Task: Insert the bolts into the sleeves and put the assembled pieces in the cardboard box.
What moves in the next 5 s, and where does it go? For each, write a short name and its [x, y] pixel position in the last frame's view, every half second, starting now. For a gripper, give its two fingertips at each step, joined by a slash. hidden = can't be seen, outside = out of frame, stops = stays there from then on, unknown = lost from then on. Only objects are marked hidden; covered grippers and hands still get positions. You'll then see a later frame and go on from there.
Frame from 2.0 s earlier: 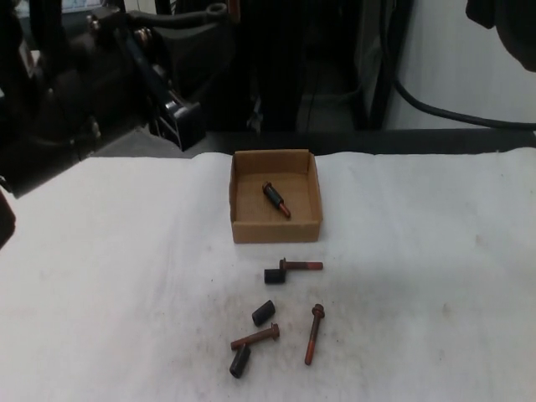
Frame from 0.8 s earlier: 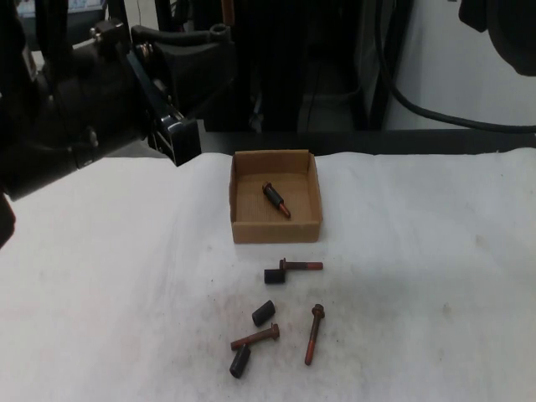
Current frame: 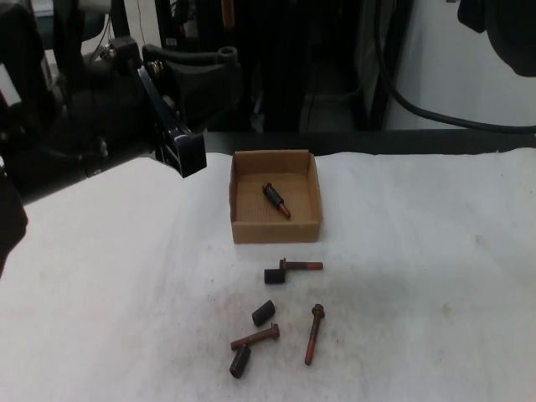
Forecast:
black sleeve: [229, 70] [229, 70] [230, 58] [230, 46] [231, 41] [232, 64] [252, 95] [268, 111] [264, 131] [255, 162] [246, 192]
rusty bolt: [228, 8] [229, 15] [230, 26] [231, 38] [232, 51] [232, 73] [251, 105] [267, 120] [265, 137] [252, 173] [245, 199]
left gripper: [240, 80]/[230, 64] [240, 80]/[230, 64] [240, 67]/[231, 52] [241, 55]/[232, 40] [242, 50]/[232, 35] [242, 72]/[233, 57] [258, 102]/[253, 89] [268, 116]/[270, 105] [260, 136]/[267, 126] [250, 168]/[260, 162] [243, 162]/[264, 162]
right gripper: outside outside outside outside [228, 13]/[228, 3] outside outside [337, 17]/[338, 3] [373, 57]/[374, 42] stops

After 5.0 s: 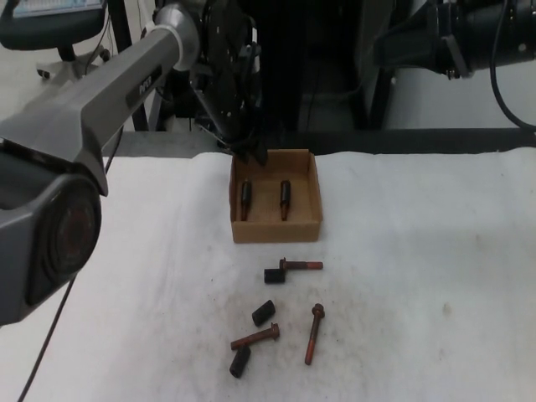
left gripper: [243, 162]/[264, 162] outside outside outside [320, 343]/[330, 345] [318, 333]/[331, 337] [316, 320]/[331, 326] [311, 315]/[330, 324] [305, 322]/[326, 334] [308, 328]/[326, 337] [312, 334]/[325, 341]
right gripper: [376, 57]/[378, 42] [361, 89]/[362, 75] [364, 127]/[363, 112] [380, 168]/[377, 153] [395, 209]/[391, 193] [405, 219]/[401, 203] [414, 222]/[409, 206] [419, 224]/[414, 208] stops

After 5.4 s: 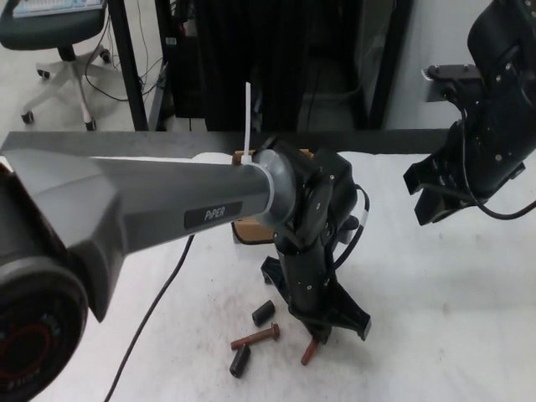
rusty bolt: [317, 337] [202, 169] [117, 61] [140, 163] [135, 170] [124, 193] [124, 193] [124, 191] [125, 187] stops
left gripper: [315, 338]/[324, 343] [201, 164]/[209, 163] [117, 51]/[123, 45] [141, 156]/[146, 148] [137, 165]/[142, 157] [126, 188]/[131, 180] [126, 188]/[131, 180] [127, 186]/[132, 177] [127, 182]/[132, 174] stops
right gripper: [420, 224]/[415, 208] [372, 196]/[367, 182] [323, 179]/[319, 167] [278, 206]/[274, 193] [260, 239]/[258, 225] [268, 276]/[268, 258] [271, 287]/[271, 267] [276, 285]/[276, 266] [279, 283]/[279, 264] [273, 291]/[273, 267] [271, 292]/[272, 268]

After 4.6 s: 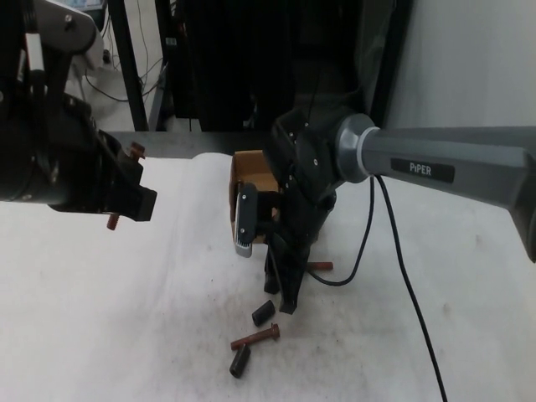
rusty bolt: [125, 186] [125, 186] [125, 186] [125, 186] [132, 128] hidden hidden hidden hidden hidden hidden
black sleeve: [276, 274] [276, 274] [276, 276] [276, 278] [273, 194] [283, 104] [290, 34] [269, 30] [247, 26] [234, 23] [234, 22]
left gripper: [127, 181]/[132, 173] [127, 181]/[132, 173] [127, 181]/[132, 173] [127, 181]/[132, 173] [133, 122]/[138, 114] outside outside outside outside outside outside
right gripper: [271, 292]/[272, 268] [271, 292]/[272, 268] [273, 292]/[274, 270] [275, 291]/[275, 271] [271, 202]/[272, 187] [281, 112]/[282, 97] [288, 43]/[288, 27] [265, 38]/[265, 23] [243, 34]/[243, 18] [229, 31]/[229, 16] [229, 30]/[229, 15]

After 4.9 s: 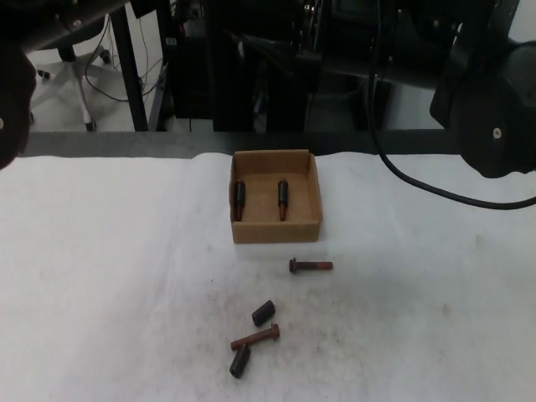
rusty bolt: hidden hidden hidden hidden [243, 23] [280, 54] [304, 97] [288, 142] [286, 179] [279, 188] [275, 184]
black sleeve: [234, 23] [234, 20] [236, 17] [239, 15] [241, 12] [279, 46] [302, 89] [285, 133] [283, 172] [275, 185] [268, 185]
left gripper: outside outside outside outside outside outside outside [149, 168]/[146, 153] [150, 162]/[148, 148] [154, 162]/[151, 147] [192, 178]/[190, 163]
right gripper: [229, 30]/[229, 15] [229, 28]/[229, 13] [231, 25]/[231, 10] [233, 22]/[233, 8] [234, 19]/[234, 5] [273, 54]/[274, 39] [295, 95]/[300, 83] [280, 138]/[287, 129] [279, 167]/[290, 160] [279, 155]/[294, 149] [299, 170]/[305, 161]

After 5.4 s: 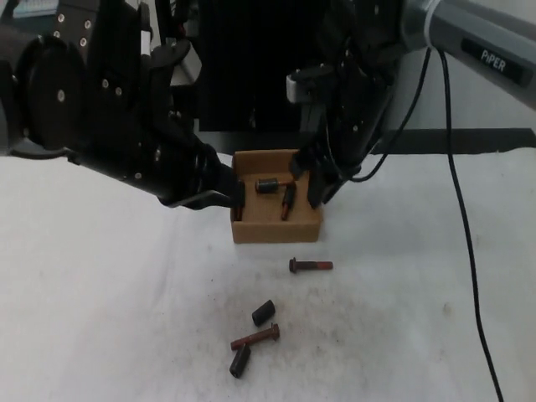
rusty bolt: [311, 265] [311, 265] [311, 265] [311, 260] [311, 259] [311, 258] [311, 258] [311, 258] [311, 257] [307, 251] [296, 235]
left gripper: [235, 200]/[234, 184] [208, 203]/[214, 190] [186, 206]/[197, 195] [184, 208]/[196, 196] stops
right gripper: [314, 208]/[312, 193] [306, 243]/[307, 227] [299, 273]/[302, 255] [298, 283]/[299, 260] [300, 270]/[302, 249] [304, 251]/[305, 234] [307, 255]/[307, 239] [305, 269]/[307, 251] [303, 267]/[304, 251] [298, 258]/[300, 245] [286, 240]/[290, 227]

